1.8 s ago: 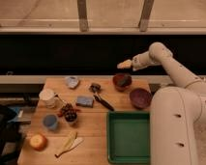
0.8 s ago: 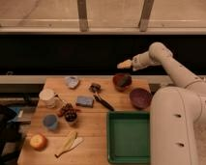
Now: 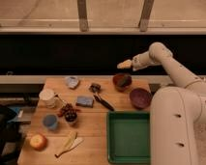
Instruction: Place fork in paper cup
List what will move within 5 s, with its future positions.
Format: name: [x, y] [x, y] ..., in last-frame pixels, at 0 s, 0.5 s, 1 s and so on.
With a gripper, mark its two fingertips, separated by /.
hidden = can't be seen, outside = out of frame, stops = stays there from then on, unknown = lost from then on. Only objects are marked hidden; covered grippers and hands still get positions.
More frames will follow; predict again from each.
robot's right gripper: [121, 67]/[134, 69] [121, 67]/[134, 68] [105, 67]/[118, 64] [94, 75]/[105, 69] [88, 85]/[99, 76] [86, 86]/[98, 76] [74, 93]/[84, 82] [63, 100]/[73, 87] [56, 101]/[67, 88] [55, 100]/[65, 87] [58, 100]/[68, 87]

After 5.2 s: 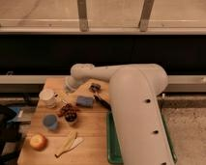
metal fork: [62, 100] [62, 100] [62, 100] [62, 100] [62, 101] [61, 101] [61, 102] [61, 103] [62, 93] [62, 89] [58, 84]
robot's right gripper: [59, 100]/[69, 87] [57, 104]/[67, 90] [55, 107]/[65, 92] [56, 109]/[66, 95] [57, 109]/[67, 96] [60, 104]/[64, 99] [62, 102]/[63, 102] [63, 102]/[64, 101] [65, 93]/[66, 92] [65, 89]/[66, 88] [64, 85]/[64, 84]

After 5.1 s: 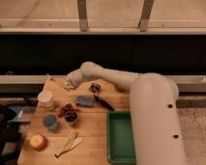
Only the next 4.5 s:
metal fork: [58, 82] [47, 81] [39, 83] [35, 86] [32, 90] [37, 91] [41, 92] [46, 94] [49, 96] [50, 95]
robot's right gripper: [63, 84]/[63, 83] [54, 82]/[55, 81] [43, 82]/[43, 81] [36, 85]/[37, 84] [36, 90]/[37, 89] [39, 93]/[40, 92] [43, 91]/[43, 91] [49, 92]/[50, 91] [50, 94]/[51, 93] [47, 97]/[55, 90]

